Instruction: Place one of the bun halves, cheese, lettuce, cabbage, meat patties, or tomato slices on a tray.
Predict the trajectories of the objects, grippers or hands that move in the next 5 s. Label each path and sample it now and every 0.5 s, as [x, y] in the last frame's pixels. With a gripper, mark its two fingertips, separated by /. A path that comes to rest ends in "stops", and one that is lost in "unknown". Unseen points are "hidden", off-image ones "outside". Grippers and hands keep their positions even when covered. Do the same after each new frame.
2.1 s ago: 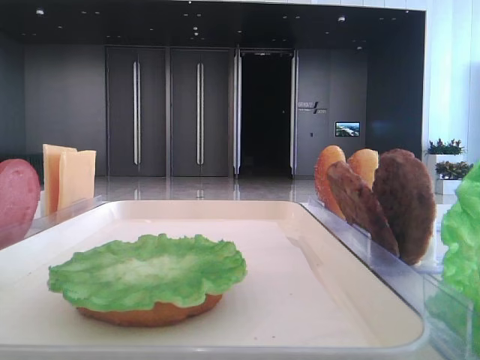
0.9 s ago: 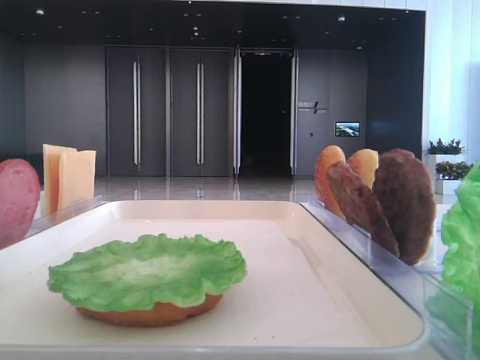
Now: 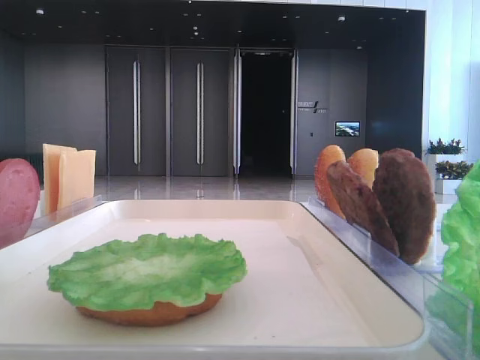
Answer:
red tomato slice: [13, 202] [13, 202] [13, 202] [13, 202] [13, 202] [13, 202] [13, 202] [13, 202] [13, 203] [13, 198] [9, 161]
robot's left gripper: outside outside outside [7, 97]/[41, 92] [6, 114]/[44, 111] outside/[35, 154] outside/[36, 177] outside/[34, 202] [5, 201]/[11, 201] [4, 201]/[9, 201] [6, 135]/[12, 134]

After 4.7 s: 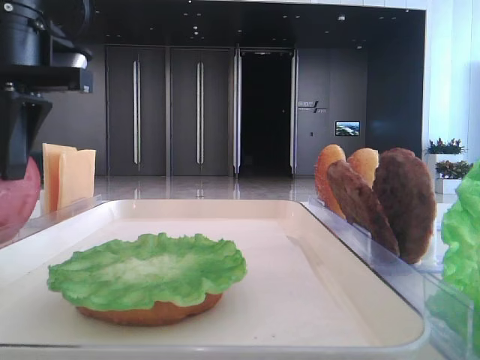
red tomato slice: [12, 195] [7, 142] [2, 90] hidden [59, 36] [127, 38] [220, 45] [213, 105] [194, 172] [181, 201] [188, 212]
robot's left gripper: [2, 189]/[8, 190] outside/[1, 97] outside outside outside [195, 2]/outside [215, 34]/[220, 25] [216, 107]/[221, 100] [196, 160]/[201, 154] [182, 182]/[187, 176] [193, 204]/[198, 198]

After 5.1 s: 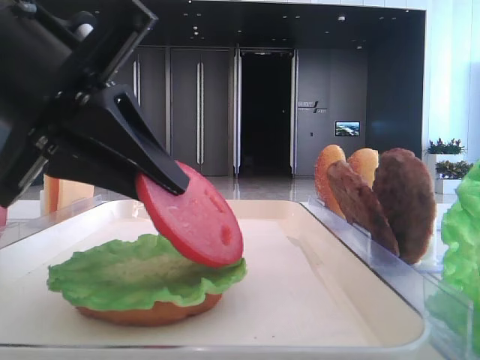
red tomato slice: [190, 213] [178, 226] [167, 245] [161, 262] stops
robot's left gripper: [193, 204]/[198, 198] [182, 218]/[195, 204] [128, 235]/[171, 192] [62, 165]/[110, 114] outside outside outside stops

